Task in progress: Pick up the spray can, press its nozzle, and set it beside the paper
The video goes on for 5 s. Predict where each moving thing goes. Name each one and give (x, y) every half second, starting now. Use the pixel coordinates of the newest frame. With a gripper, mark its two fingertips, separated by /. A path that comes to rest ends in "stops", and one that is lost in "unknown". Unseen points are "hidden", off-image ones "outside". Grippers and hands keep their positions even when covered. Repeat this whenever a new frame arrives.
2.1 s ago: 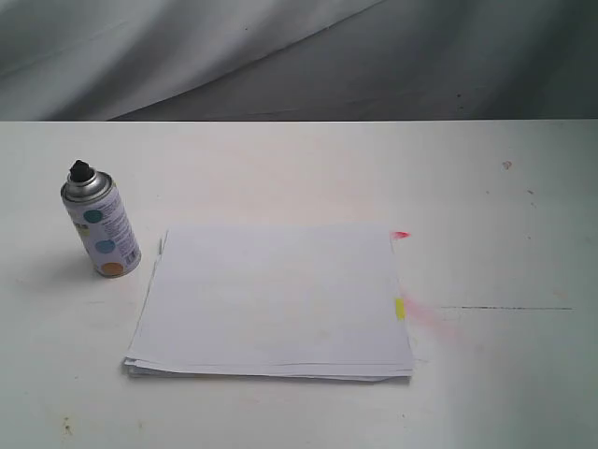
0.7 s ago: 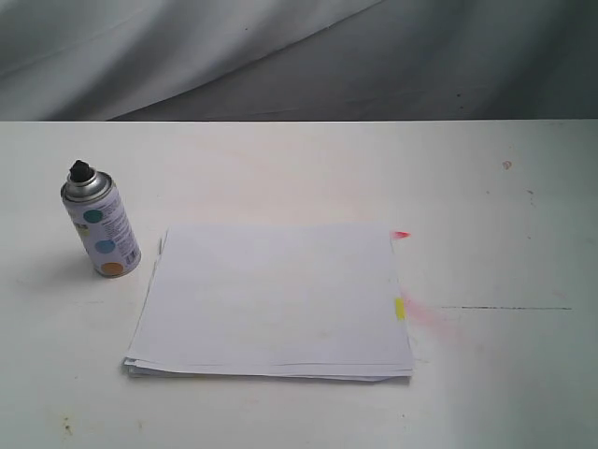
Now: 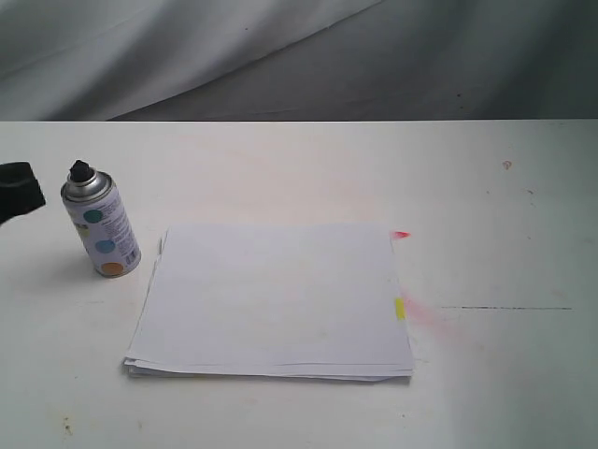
robot's left gripper: (25, 173)/(25, 173) (70, 206)/(70, 206) (70, 179)/(70, 179) (67, 226)/(67, 226) (90, 227)/(90, 227) (81, 223)/(81, 223) (73, 255)/(73, 255) (83, 268)/(83, 268) (53, 264)/(113, 264) (48, 255)/(120, 255) (64, 233)/(134, 233)

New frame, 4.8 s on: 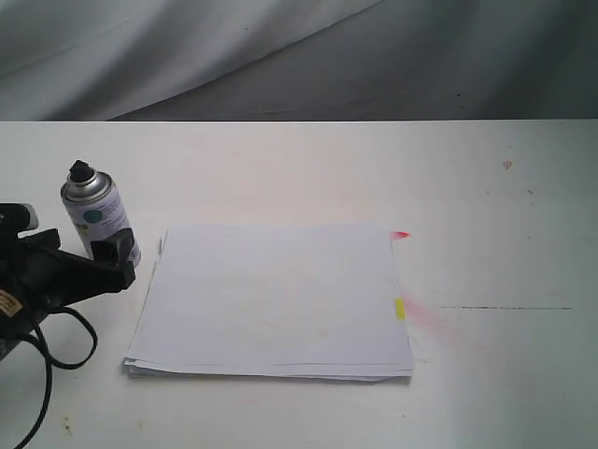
spray can with coloured dots: (101, 222) (101, 222) (107, 217) (105, 217) (104, 217) (119, 180) (135, 142) (144, 107) (136, 98) (174, 164) hidden
robot's left gripper: (60, 238)/(130, 237) (72, 236)/(140, 237) (84, 228)/(149, 228) (74, 218)/(141, 219) (80, 217)/(133, 216) (72, 208)/(127, 214) (91, 140)/(152, 158) (135, 92)/(195, 114) (122, 79)/(179, 126) (170, 143)/(213, 193) (161, 183)/(202, 224)

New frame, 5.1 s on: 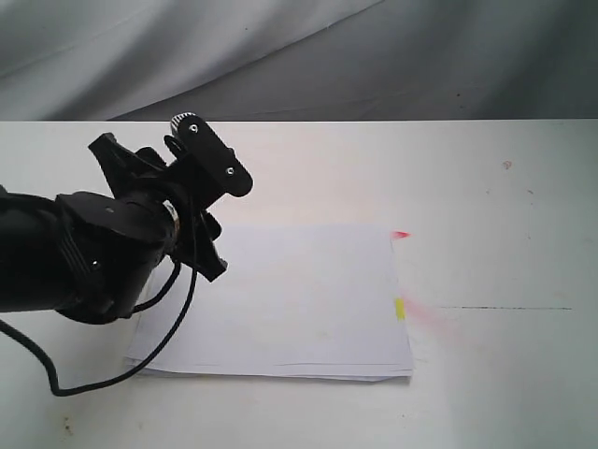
robot's left gripper: (162, 176)/(201, 220) (173, 202)/(201, 248) (160, 196)/(187, 242) (161, 197)/(189, 243) (161, 197)/(189, 243) (161, 197)/(189, 243) (162, 196)/(189, 243) (162, 196)/(188, 243) (161, 196)/(189, 243) (161, 197)/(189, 243) (165, 192)/(191, 239)
robot's right gripper: outside outside outside outside outside outside outside (381, 97)/(381, 97) (344, 151)/(344, 151) (332, 166)/(332, 166) (298, 184)/(298, 184)

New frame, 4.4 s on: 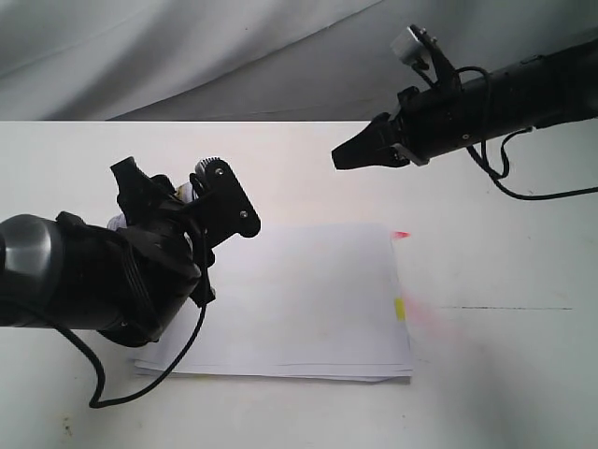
robot's right gripper: (335, 161)/(335, 161) (306, 180)/(306, 180) (273, 197)/(273, 197) (252, 170)/(252, 170) (247, 188)/(247, 188) (250, 186)/(250, 186) (239, 192)/(239, 192) (232, 200)/(232, 200) stops

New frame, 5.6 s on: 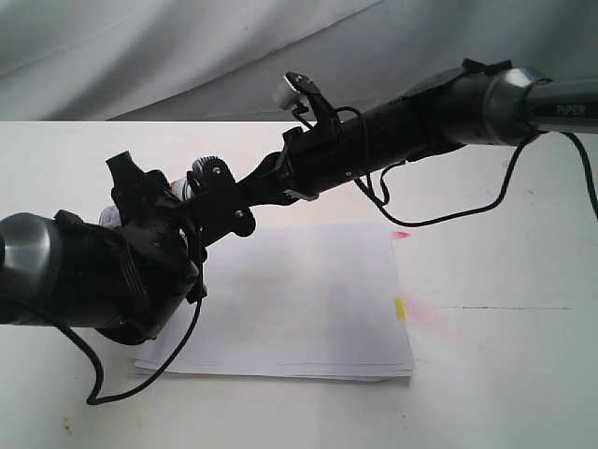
spray can with coloured dots: (168, 213) (174, 214) (165, 209) (117, 159) (78, 125) (80, 151) (82, 177) (84, 200) (85, 209) (85, 212) (68, 216)
robot's left gripper: (156, 191)/(183, 238) (160, 193)/(186, 240) (150, 190)/(183, 234) (68, 141)/(132, 150) (46, 137)/(105, 136) (42, 195)/(97, 208) (59, 200)/(113, 199) (66, 202)/(119, 207) (66, 210)/(119, 214) stops
robot's right gripper: (229, 200)/(229, 200) (268, 196)/(268, 196) (277, 174)/(277, 174) (364, 95)/(364, 95) (429, 35)/(429, 35) outside outside outside outside (548, 198)/(548, 198) (547, 198)/(547, 198)

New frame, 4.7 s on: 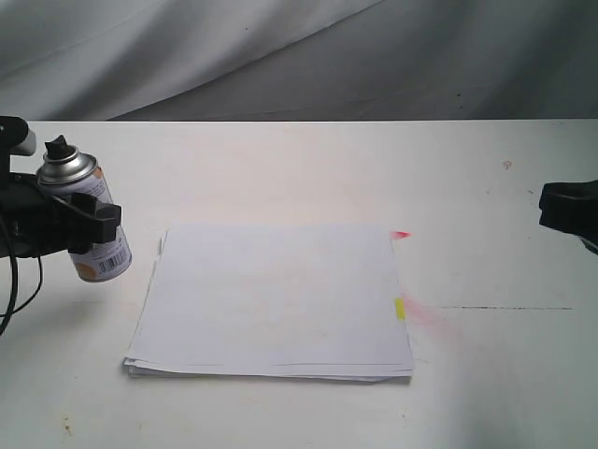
spray can with coloured dots: (85, 212) (57, 218) (54, 223) (77, 228) (80, 244) stops
robot's left gripper: (67, 209)/(119, 215) (64, 209)/(116, 213) (19, 217)/(74, 225) (58, 234)/(108, 239) (61, 239)/(111, 243) (61, 239)/(110, 243) (59, 238)/(109, 240) (51, 221)/(105, 224) outside/(49, 141) outside outside

